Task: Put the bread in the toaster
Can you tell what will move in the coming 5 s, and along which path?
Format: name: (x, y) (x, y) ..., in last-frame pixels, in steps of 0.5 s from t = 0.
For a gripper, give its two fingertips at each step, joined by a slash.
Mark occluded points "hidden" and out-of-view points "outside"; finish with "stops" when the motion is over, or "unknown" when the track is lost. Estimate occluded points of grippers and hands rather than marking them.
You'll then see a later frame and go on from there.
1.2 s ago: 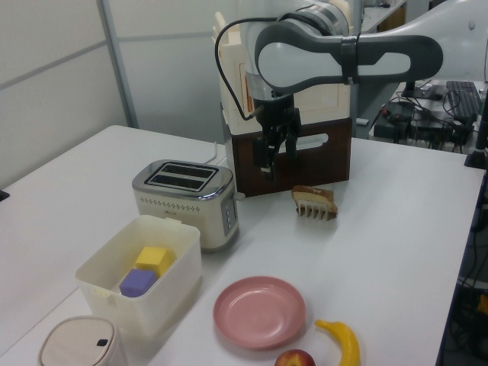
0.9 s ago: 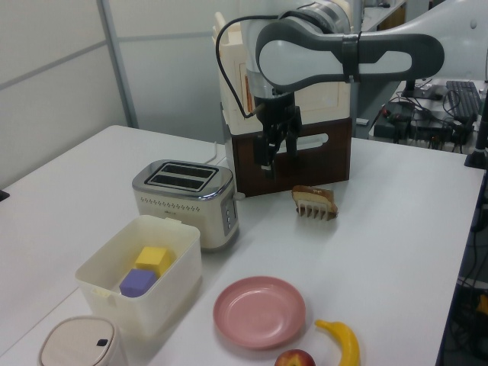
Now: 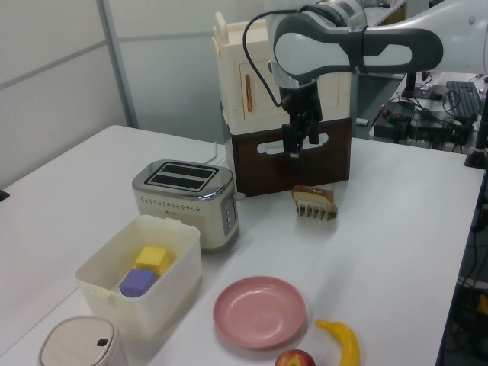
slice of bread: (314, 203) (314, 203) (314, 203) (315, 202) (315, 194) (302, 172) (277, 144) (227, 122) (193, 139) (183, 153) (181, 161)
gripper: (314, 144)/(298, 164) (326, 155)/(312, 175) (322, 167)/(312, 186) (318, 183)/(312, 197) (320, 187)/(319, 189) (315, 160)/(314, 162) (289, 130)/(288, 132) (242, 110)/(241, 112) (208, 126)/(207, 127) (195, 145)/(194, 146) (194, 153)/(192, 155)

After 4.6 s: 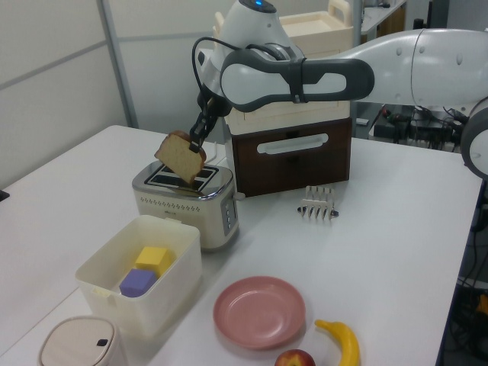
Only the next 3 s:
slice of bread: (181, 157) (181, 163) (182, 167) (175, 182) stops
gripper: (195, 148)/(194, 149) (194, 156)/(192, 157) (198, 158)/(195, 160) (207, 146)/(189, 162) (227, 153)/(211, 172) (266, 149)/(252, 168) (281, 149)/(262, 170)

